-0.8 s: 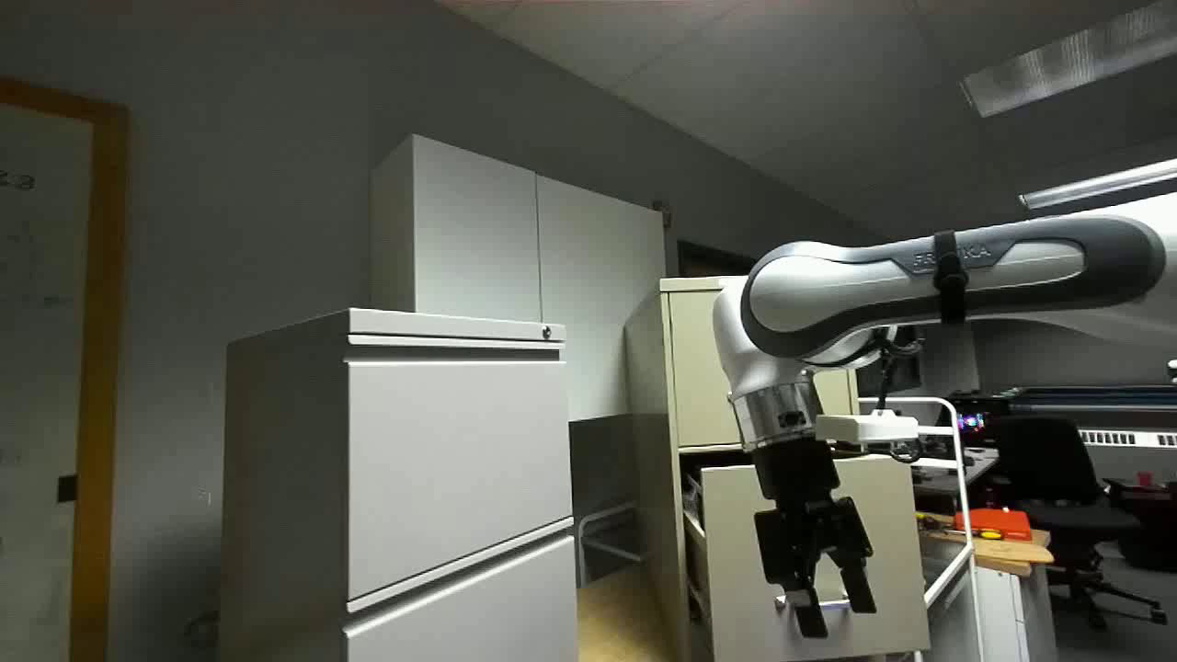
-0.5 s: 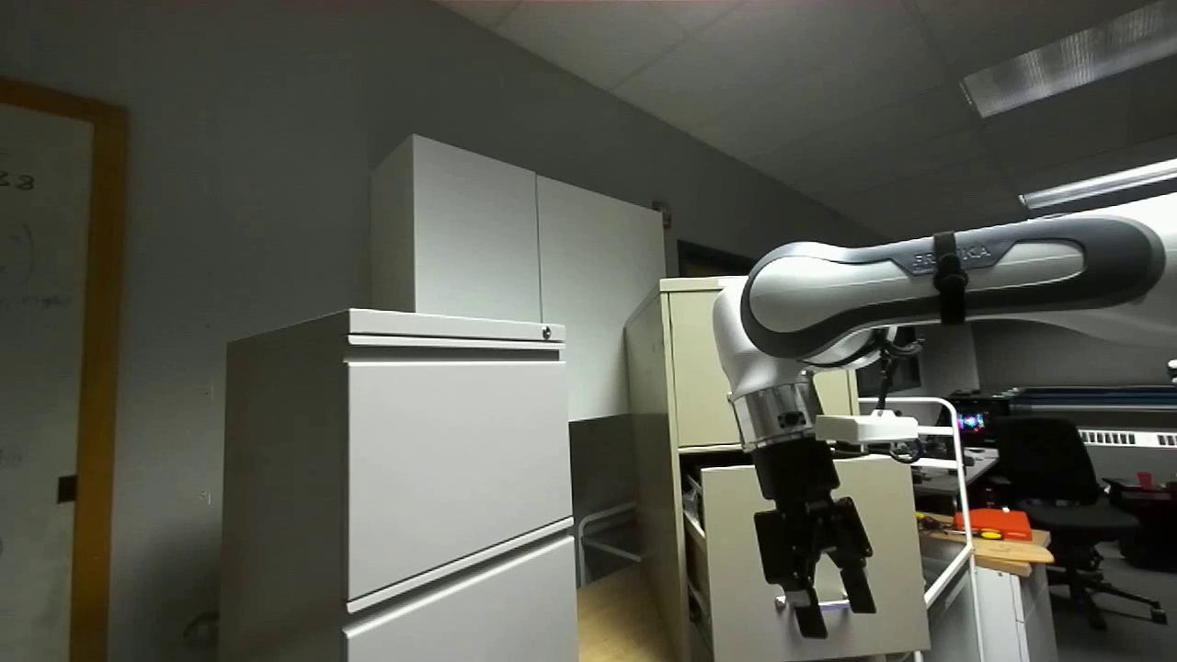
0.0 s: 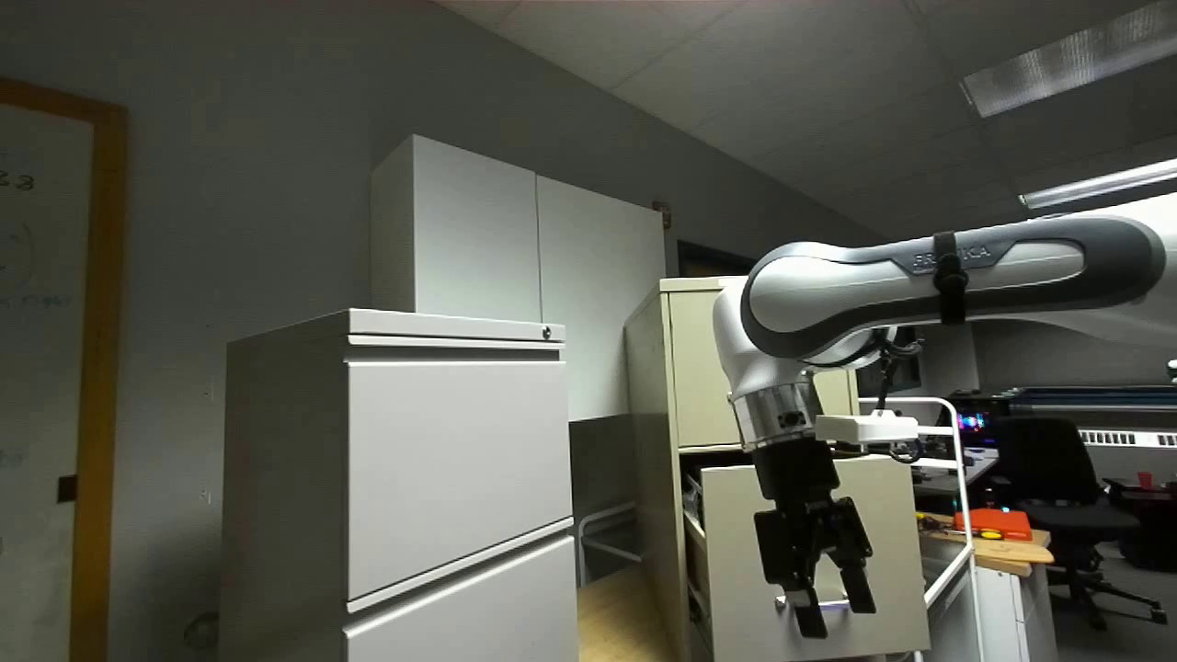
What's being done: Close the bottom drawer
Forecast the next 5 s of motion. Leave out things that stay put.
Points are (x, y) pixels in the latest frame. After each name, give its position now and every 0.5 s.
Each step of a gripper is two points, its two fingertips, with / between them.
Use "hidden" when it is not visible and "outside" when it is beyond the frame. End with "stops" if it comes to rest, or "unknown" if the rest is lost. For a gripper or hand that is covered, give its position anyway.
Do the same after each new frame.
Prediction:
beige filing cabinet drawer: (806, 559) (806, 559) (806, 559) (806, 559) (806, 559) (806, 559) (803, 557) (797, 552) (792, 547) (787, 543) (782, 538)
gripper: (863, 612)/(816, 632) (859, 612)/(811, 633) (766, 596)/(729, 609) (710, 567)/(704, 568) (717, 546)/(716, 546) (738, 528)/(738, 528) (735, 527)/(734, 527) (728, 521)/(727, 521) (720, 521)/(719, 521) (706, 528)/(705, 528) (701, 526)/(701, 526)

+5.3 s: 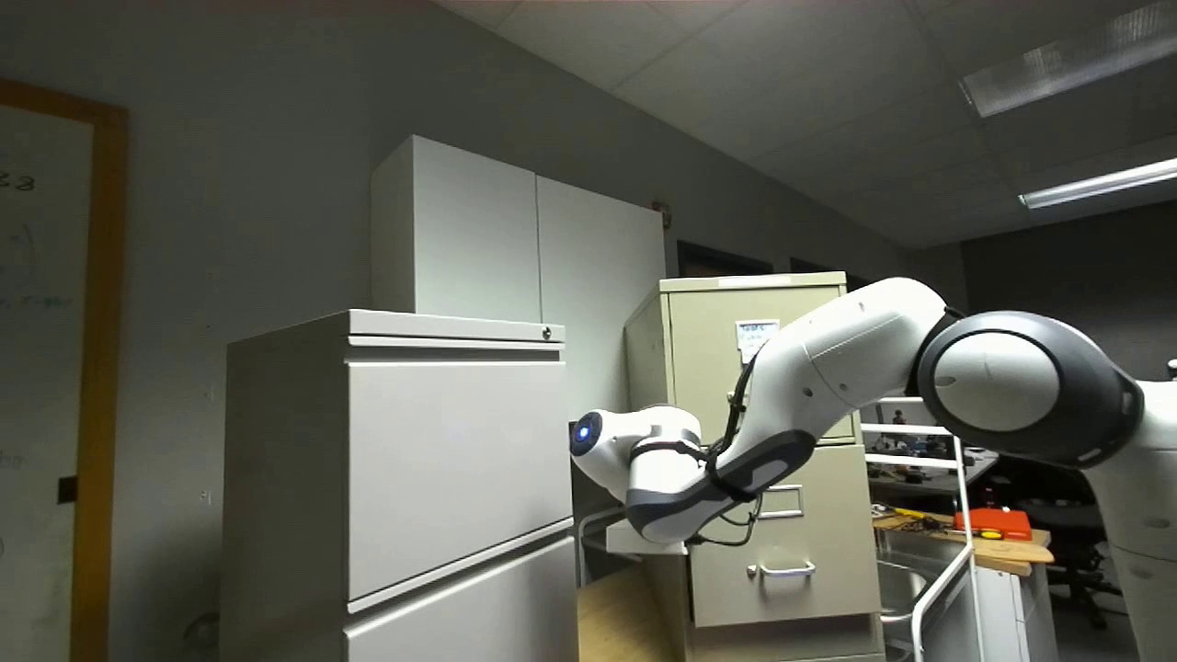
gripper: (697, 528)/(696, 528) (684, 535)/(684, 535) (654, 548)/(654, 548) (640, 547)/(640, 547) (680, 526)/(680, 526) (739, 549)/(739, 549) (739, 569)/(738, 569) (735, 572)/(734, 572) stops

